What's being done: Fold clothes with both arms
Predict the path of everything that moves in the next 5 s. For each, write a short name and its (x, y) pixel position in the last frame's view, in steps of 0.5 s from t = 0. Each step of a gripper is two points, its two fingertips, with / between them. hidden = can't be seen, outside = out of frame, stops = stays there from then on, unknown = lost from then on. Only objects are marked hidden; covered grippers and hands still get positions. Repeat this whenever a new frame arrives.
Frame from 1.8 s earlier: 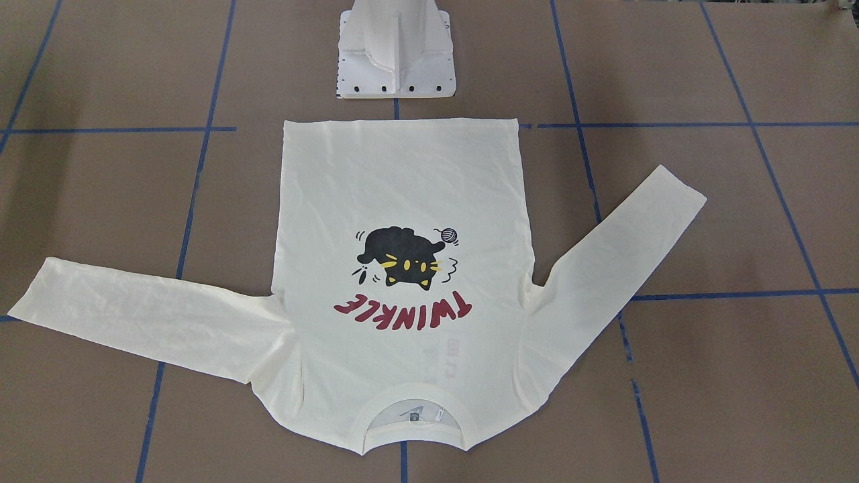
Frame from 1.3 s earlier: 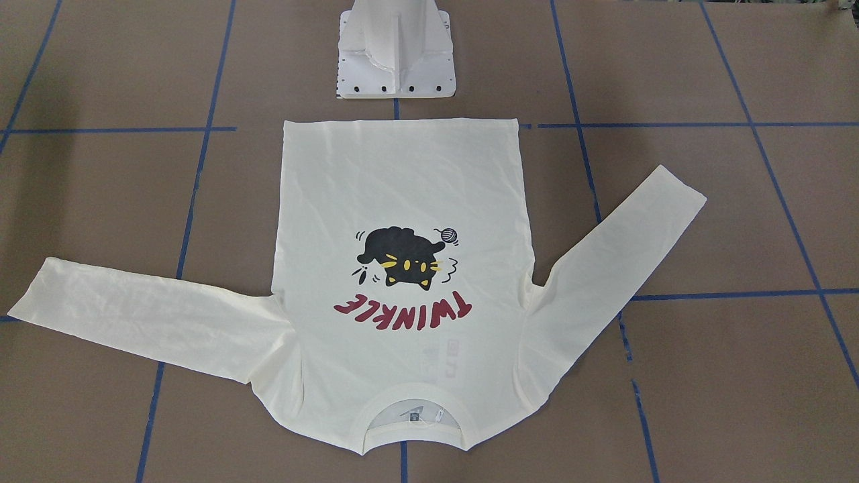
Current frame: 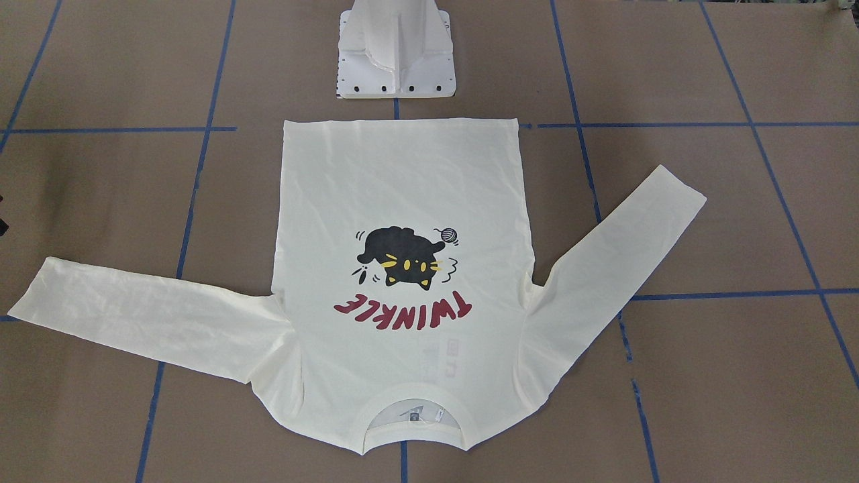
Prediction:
cream long-sleeved shirt with cat print: (396, 286) (396, 286) (396, 286) (396, 286) (396, 286) (401, 285) (407, 285) (413, 285) (420, 283) (426, 281) (429, 281)
robot's right gripper: outside (26, 286)/outside (38, 306)/(2, 311) (43, 305)/(9, 309) (39, 308)/(8, 312) (27, 314)/(27, 314) (39, 310)/(39, 310) (122, 290)/(122, 290) (292, 278)/(292, 278) (429, 298)/(429, 298) (495, 296)/(495, 296)

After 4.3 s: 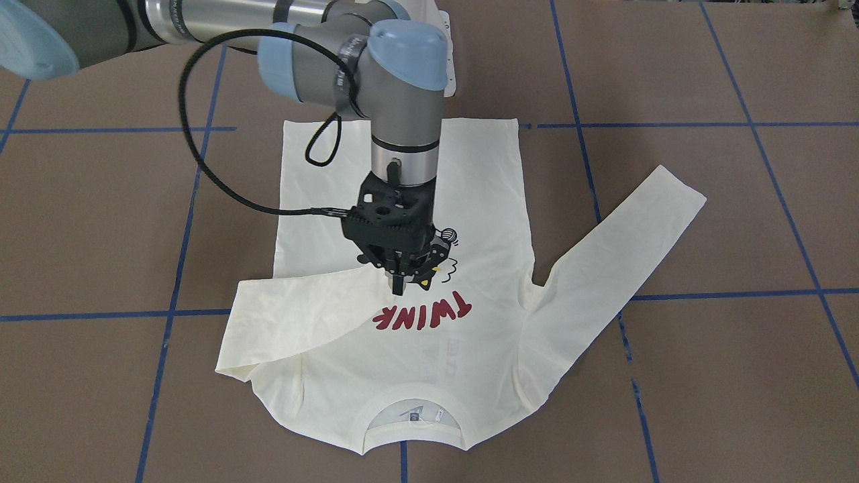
robot's left gripper: outside outside outside outside outside outside/(830, 170) (812, 182)/(759, 160) (734, 175)/(689, 157) (690, 173)/(651, 159) (680, 174)/(651, 164) (672, 174)/(656, 169)
robot's right gripper: (398, 292)/(398, 292) (480, 297)/(480, 297) (518, 285)/(518, 285) (556, 278)/(532, 272) (547, 288)/(484, 274) (382, 283)/(311, 278) (161, 262)/(83, 272) (46, 220)/outside (31, 211)/outside stops

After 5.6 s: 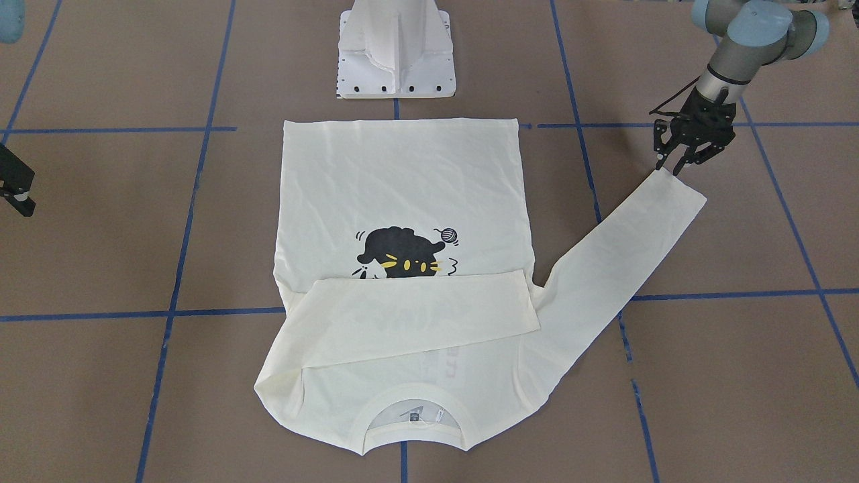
cream long-sleeved shirt with cat print: (431, 280) (431, 280) (431, 281) (430, 281) (424, 284) (415, 287) (411, 287) stops
robot's left gripper: (672, 175)/(657, 170) (670, 177)/(654, 171) (661, 175)/(659, 175) (654, 177)/(652, 177) (632, 224)/(631, 223) (580, 300)/(578, 300) (453, 316)/(451, 315) (346, 260)/(345, 259) (331, 259)/(328, 256) (320, 266)/(302, 255) (387, 263)/(337, 235)
robot's right gripper: (30, 212)/outside (29, 213)/outside (29, 213)/outside (29, 213)/outside (25, 212)/outside (24, 212)/outside (22, 213)/outside (19, 213)/outside (18, 213)/outside (19, 214)/outside (66, 234)/outside

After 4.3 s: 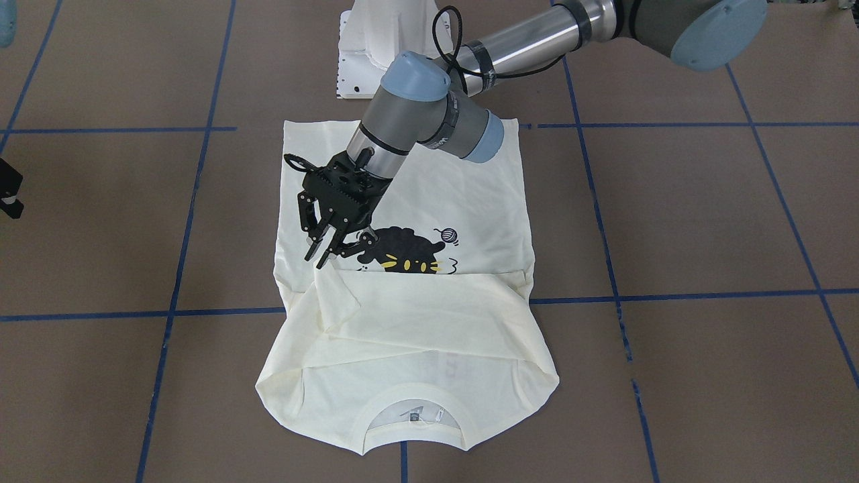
robot's left gripper: (317, 265)/(310, 260) (353, 263)/(308, 236) (489, 253)/(437, 225) (607, 236)/(555, 205) (623, 231)/(572, 200) (622, 230)/(571, 200) stops
robot's right gripper: (18, 213)/outside (39, 223)/outside (170, 254)/(103, 268) (306, 282)/(247, 290) (366, 289)/(323, 293) (362, 287)/(328, 295) (346, 285)/(319, 294) (347, 279)/(322, 288) (338, 282)/(326, 286) (327, 281)/(326, 282) (303, 283)/(302, 284)

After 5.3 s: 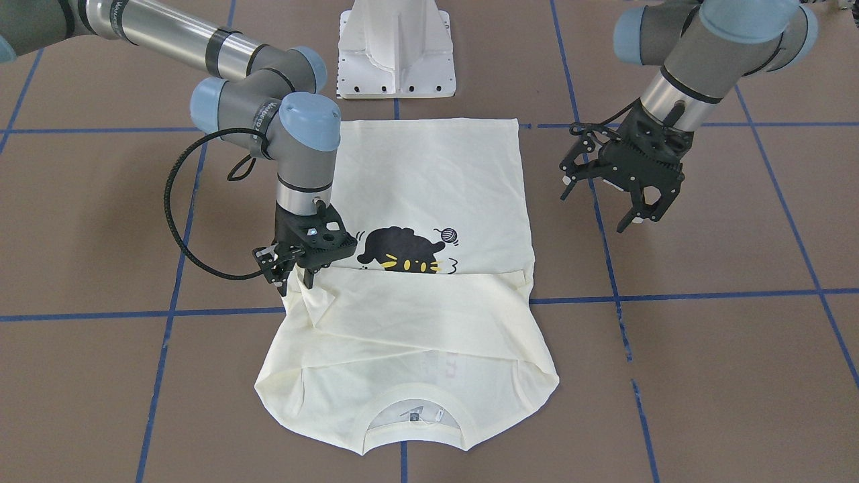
robot's left gripper: (616, 228)/(565, 199) (616, 228)/(564, 198) (612, 225)/(560, 195) (600, 196)/(548, 170) (566, 155)/(519, 138) (533, 131)/(497, 124) (515, 124)/(493, 123) (520, 131)/(499, 130) stops
robot's right gripper: (306, 287)/(284, 294) (306, 293)/(254, 306) (338, 281)/(284, 292) (341, 233)/(289, 235) (332, 158)/(288, 155) (334, 124)/(294, 120) stops

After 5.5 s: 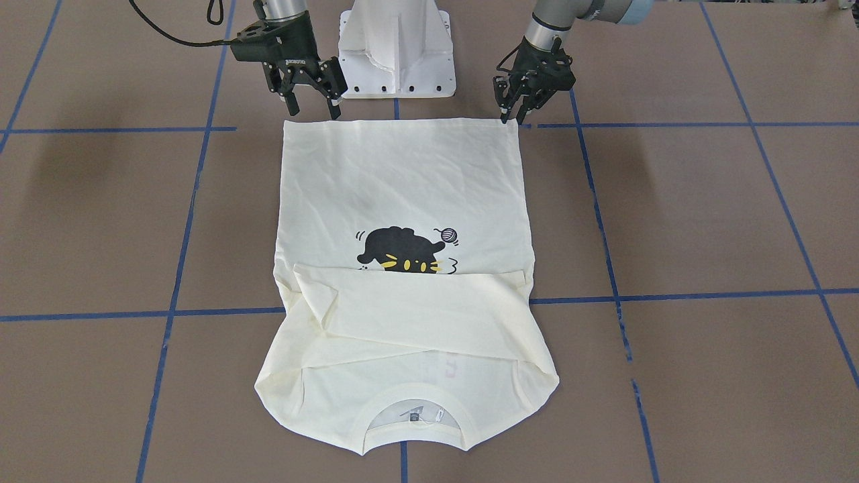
robot's left gripper: (517, 124)/(502, 124) (515, 124)/(502, 123) (513, 123)/(504, 123) (507, 122)/(507, 122) (503, 120)/(502, 120) (502, 119)/(501, 119) (501, 119)/(501, 119) (501, 118)/(500, 118) (500, 118)/(500, 118) (500, 117)/(499, 117) (496, 110)/(495, 110)
robot's right gripper: (336, 120)/(297, 116) (335, 120)/(297, 117) (336, 120)/(297, 117) (332, 123)/(295, 119) (309, 120)/(279, 113) (299, 122)/(273, 116) (298, 125)/(276, 119) (296, 127)/(277, 122) (293, 131)/(280, 127) (290, 131)/(287, 130) (288, 130)/(287, 129)

